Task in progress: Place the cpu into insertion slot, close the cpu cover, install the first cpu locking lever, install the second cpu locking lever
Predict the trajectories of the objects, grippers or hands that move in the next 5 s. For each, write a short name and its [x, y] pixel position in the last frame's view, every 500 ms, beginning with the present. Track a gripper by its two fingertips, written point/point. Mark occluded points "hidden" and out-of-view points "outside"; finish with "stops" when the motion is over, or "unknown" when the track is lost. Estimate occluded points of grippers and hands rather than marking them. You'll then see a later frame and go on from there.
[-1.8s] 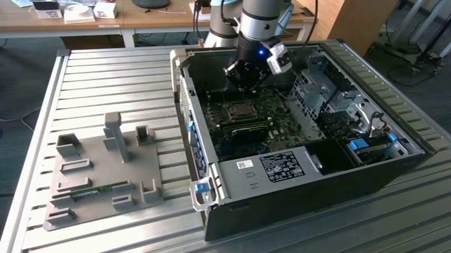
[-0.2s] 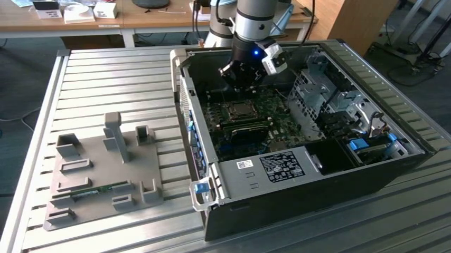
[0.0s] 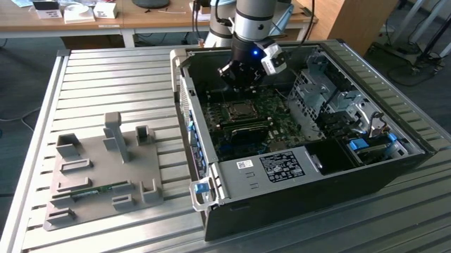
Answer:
gripper: [241, 96]/[240, 96] [239, 97]/[239, 97] [238, 97]/[238, 97] [237, 97]/[237, 97] [237, 97]/[237, 97] [237, 96]/[237, 96] [237, 96]/[237, 96] [237, 96]/[237, 96] [236, 96]/[236, 96] [232, 97]/[232, 97] [231, 97]/[230, 97]

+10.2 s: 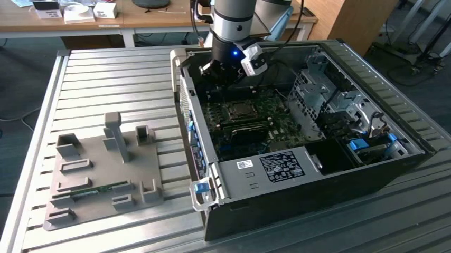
gripper: [225, 94]/[225, 94] [224, 92]/[224, 92] [224, 92]/[224, 92] [223, 92]/[223, 92] [222, 93]/[221, 93] [220, 90]/[219, 90] [219, 89]/[219, 89] [219, 89]/[219, 89] [219, 88]/[218, 88] stops

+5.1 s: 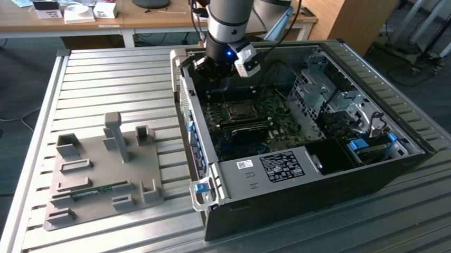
metal cpu locking lever: [223, 93] [223, 93] [223, 93] [223, 93] [225, 93] [227, 93] [230, 93] [232, 94] [233, 94] stops
gripper: [218, 84]/[218, 84] [218, 84]/[217, 84] [218, 84]/[217, 84] [218, 84]/[218, 84] [219, 84]/[219, 84] [222, 84]/[222, 84] [226, 83]/[226, 83] [230, 83]/[230, 83] stops

